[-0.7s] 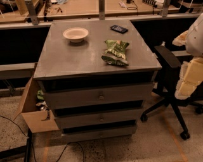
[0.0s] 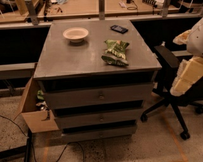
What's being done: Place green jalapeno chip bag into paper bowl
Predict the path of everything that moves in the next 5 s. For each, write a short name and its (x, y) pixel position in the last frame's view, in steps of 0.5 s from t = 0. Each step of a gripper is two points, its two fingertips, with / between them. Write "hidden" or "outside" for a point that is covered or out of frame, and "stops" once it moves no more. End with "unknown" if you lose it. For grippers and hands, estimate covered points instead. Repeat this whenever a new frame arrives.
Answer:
green jalapeno chip bag: (115, 53) (115, 53) (115, 53) (115, 53) (115, 53) (115, 53) (115, 53) (115, 52) (115, 49) (115, 46) (110, 34)
robot gripper: (175, 93)/(174, 41) (157, 81)/(168, 39) (140, 67)/(161, 36) (124, 56)/(151, 32) (111, 51)/(138, 32) (109, 52)/(134, 36) (107, 53)/(130, 39) (106, 56)/(125, 45) (108, 55)/(118, 49) (110, 52)/(113, 49) (107, 39)/(110, 36)

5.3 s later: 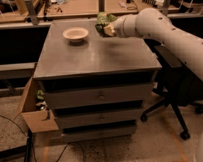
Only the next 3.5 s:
green jalapeno chip bag: (107, 25) (97, 18) (86, 18) (79, 19) (75, 21) (75, 26) (77, 30) (78, 30)
white paper bowl: (76, 34) (76, 34) (76, 34) (76, 34) (76, 34) (76, 35) (79, 35) (80, 35)
robot gripper: (104, 29)/(107, 27) (94, 23)/(97, 20) (84, 22)/(87, 19) (77, 23)/(79, 20) (73, 24)/(75, 22) (69, 26)/(79, 20) (69, 28)/(88, 18) (72, 28)/(94, 17)

